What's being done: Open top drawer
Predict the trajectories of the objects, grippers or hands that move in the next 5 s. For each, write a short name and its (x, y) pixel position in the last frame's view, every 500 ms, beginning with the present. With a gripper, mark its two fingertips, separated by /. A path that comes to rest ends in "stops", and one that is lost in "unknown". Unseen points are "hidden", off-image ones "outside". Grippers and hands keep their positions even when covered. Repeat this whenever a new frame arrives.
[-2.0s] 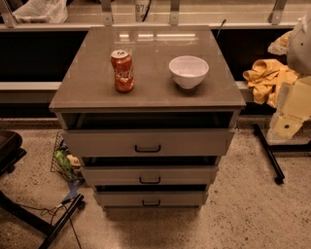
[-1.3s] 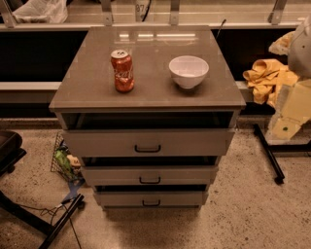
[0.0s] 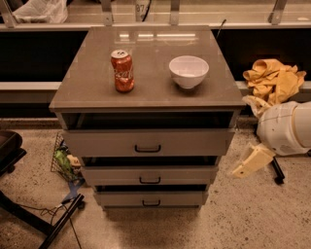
grey top drawer: (148, 137) (148, 137) (148, 137) (148, 137) (148, 137) (148, 137) (148, 137) (148, 137) (148, 138) (148, 141) (148, 143)
robot gripper: (243, 99)/(230, 175) (237, 104)/(224, 177) (224, 112)/(211, 182) (210, 118)/(197, 185) (200, 118)/(189, 180) (190, 117)/(181, 175) (188, 116)/(177, 171) (184, 121)/(177, 159) (181, 127)/(176, 146) (179, 134)/(176, 146) (179, 139)/(176, 151)

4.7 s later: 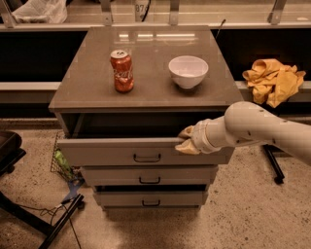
grey top drawer: (148, 142) (148, 144) (148, 147) (147, 150) (147, 155) (147, 158) (147, 157) (147, 153) stops
robot gripper: (178, 136)/(175, 148) (179, 141)/(176, 153) (181, 146)/(180, 158) (183, 153)/(182, 165) (188, 161)/(186, 173) (192, 167)/(190, 179) (191, 164)/(190, 176) (193, 156)/(192, 161) (199, 134)/(198, 139) (202, 118)/(202, 123) (199, 123)/(199, 128)

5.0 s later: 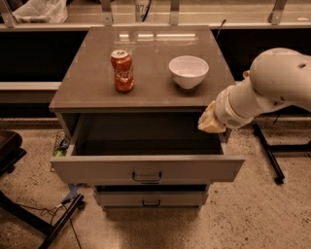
grey top drawer: (148, 151) (148, 151) (148, 151) (148, 152) (147, 154) (147, 162) (147, 170) (147, 174) (147, 174) (147, 174) (147, 178)
robot gripper: (199, 123)/(199, 128) (186, 130)/(186, 135) (177, 139)/(177, 143) (174, 147)/(173, 151) (179, 153)/(178, 158) (183, 161)/(182, 166) (187, 170)/(187, 175) (187, 175)/(187, 181) (188, 180)/(188, 185) (189, 182)/(189, 188) (192, 168)/(190, 198)

